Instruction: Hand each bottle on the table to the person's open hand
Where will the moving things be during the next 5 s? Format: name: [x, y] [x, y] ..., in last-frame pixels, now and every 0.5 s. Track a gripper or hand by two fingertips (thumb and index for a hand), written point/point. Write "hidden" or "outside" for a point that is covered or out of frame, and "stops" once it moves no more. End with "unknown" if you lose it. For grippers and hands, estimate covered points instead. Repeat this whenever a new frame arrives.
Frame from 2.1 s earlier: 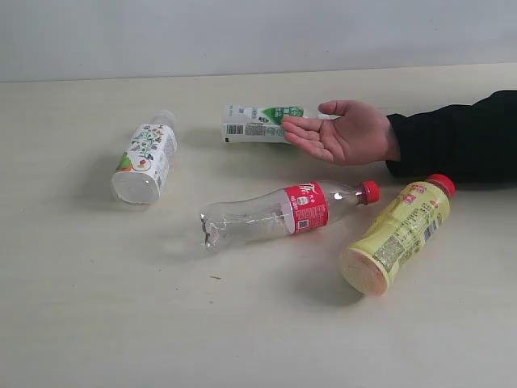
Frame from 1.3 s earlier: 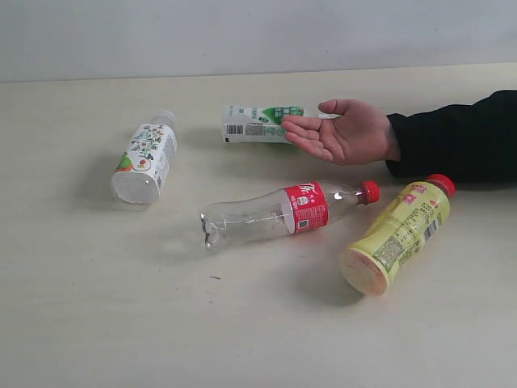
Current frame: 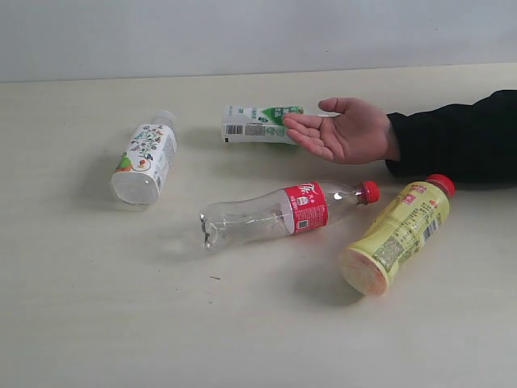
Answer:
clear cola bottle with red label: [284, 213] [284, 213] [284, 213] [284, 213] [284, 213] [284, 213] [283, 211] [278, 206] [305, 141] [344, 65] [353, 64]
robot's left gripper: outside outside/[9, 7] [174, 143]/[217, 186] [254, 182]/[276, 237] [261, 200]/[281, 253] [263, 205]/[283, 258] [264, 208]/[283, 259] [265, 218]/[275, 246] [269, 148]/[301, 165] [363, 90]/[407, 71] [365, 117]/[398, 95]

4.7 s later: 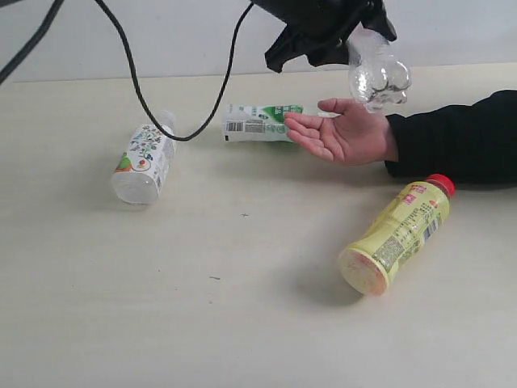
clear cola bottle with red label: [359, 36] [348, 82] [342, 111] [341, 114] [343, 114] [344, 113] [343, 114] hidden hidden hidden hidden
person's hand: [318, 104]/[284, 116] [319, 105]/[286, 118] [322, 104]/[289, 119] [327, 103]/[294, 119] [332, 98]/[299, 117] [335, 93]/[300, 111] [335, 91]/[300, 107] outside outside [308, 99]/[279, 105] [309, 112]/[281, 121]
robot's left gripper: [377, 70]/[417, 44] [358, 131]/[389, 108] [358, 136]/[386, 114] [356, 136]/[388, 113] [349, 148]/[406, 112] [344, 154]/[406, 125] [311, 109]/[386, 107] [274, 64]/[345, 77] [286, 77]/[344, 108] [256, 22]/[277, 82] [231, 61]/[230, 114]

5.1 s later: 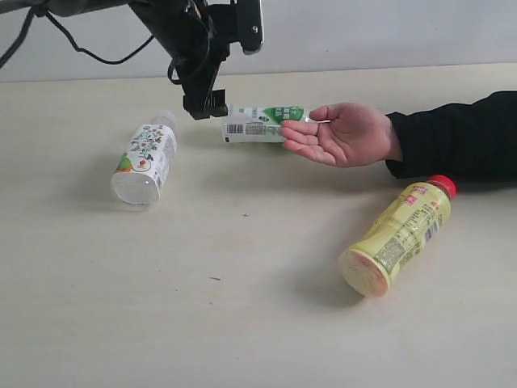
white bottle with green label: [273, 124] [273, 124] [273, 124] [273, 124] [273, 124] [273, 124] [273, 124] [273, 124] [272, 105] [263, 71] [261, 80]
robot's left gripper: [235, 69]/[233, 121] [245, 94]/[239, 143] [256, 91]/[255, 140] [260, 101]/[261, 149] [261, 108]/[261, 155] [262, 107]/[260, 155] [263, 107]/[260, 155] [263, 116]/[260, 154] [261, 111]/[262, 148] [245, 69]/[255, 106] [227, 57]/[247, 92]

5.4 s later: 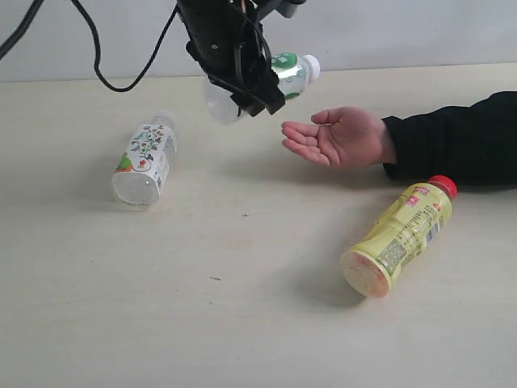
white bottle with green label: [258, 86] [329, 81] [353, 115] [345, 132] [343, 130] hidden hidden hidden hidden hidden hidden
person's hand: [311, 118]/[282, 124] [312, 116]/[282, 121] [315, 120]/[283, 130] [328, 121]/[297, 133] [338, 115]/[304, 127] outside outside [313, 105]/[279, 114] [313, 113]/[277, 124] [312, 107]/[277, 115] [313, 107]/[278, 114]
robot's left gripper: [237, 82]/[267, 116] [304, 96]/[359, 114] [349, 140]/[407, 130] [338, 153]/[393, 143] [325, 158]/[407, 148] [321, 151]/[397, 211] [366, 167]/[440, 245] [370, 169]/[446, 247] [402, 175]/[487, 249] [384, 228]/[451, 301] [377, 243]/[440, 315]

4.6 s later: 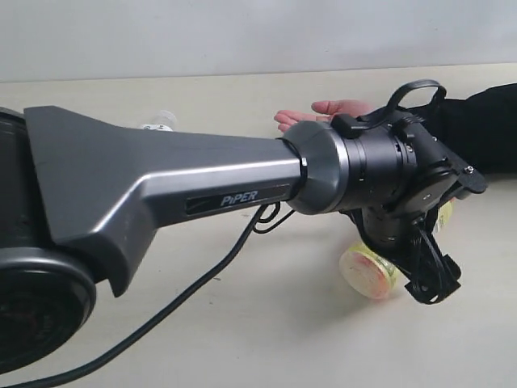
yellow bottle with red cap: [397, 236] [397, 236] [399, 243] [386, 187] [372, 131] [354, 92] [339, 113] [338, 121] [425, 112] hidden hidden
person's hand: [312, 106]/[277, 112] [313, 107]/[279, 115] [313, 106]/[280, 115] [313, 107]/[280, 117] [313, 108]/[280, 119] [315, 110]/[283, 122] [323, 110]/[296, 126] [331, 108]/[304, 126] [419, 67]/[397, 90] outside [510, 108]/[495, 124]
robot's left gripper: [380, 234]/[445, 307] [378, 242]/[440, 315] [379, 259]/[415, 302] [384, 166]/[433, 204] [351, 98]/[411, 94] [355, 133]/[399, 114] [346, 156]/[387, 139] [339, 157]/[391, 135] [316, 142]/[377, 136] [314, 117]/[314, 117] [213, 91]/[214, 92]

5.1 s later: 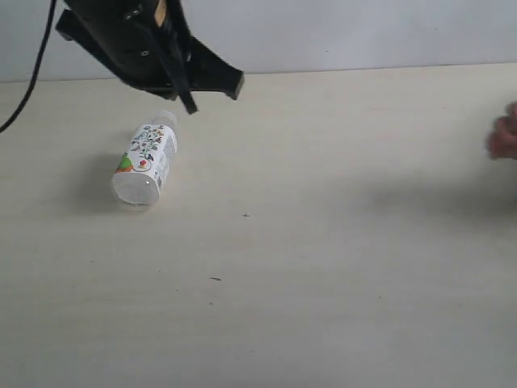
clear bottle with fruit-patterned label: [146, 159] [146, 159] [146, 159] [146, 159] [146, 159] [146, 159] [146, 159] [142, 159] [139, 150] [172, 132] [250, 149]
person's hand: [510, 108]/[495, 124] [326, 132]/[287, 145] [314, 136]/[273, 148] [315, 135]/[273, 148] [316, 137]/[276, 150] [317, 140]/[278, 151] [317, 140]/[278, 151] [316, 139]/[277, 152] [317, 138]/[275, 157] stops
robot's left gripper: [186, 95]/[187, 95] [94, 137]/[94, 137] [125, 94]/[126, 95] [165, 72]/[166, 72] [181, 54]/[189, 56] [155, 94]/[201, 101] [140, 140]/[185, 147] [144, 157]/[180, 163] [140, 146]/[178, 151] [175, 128]/[217, 133] [244, 141]/[295, 147]

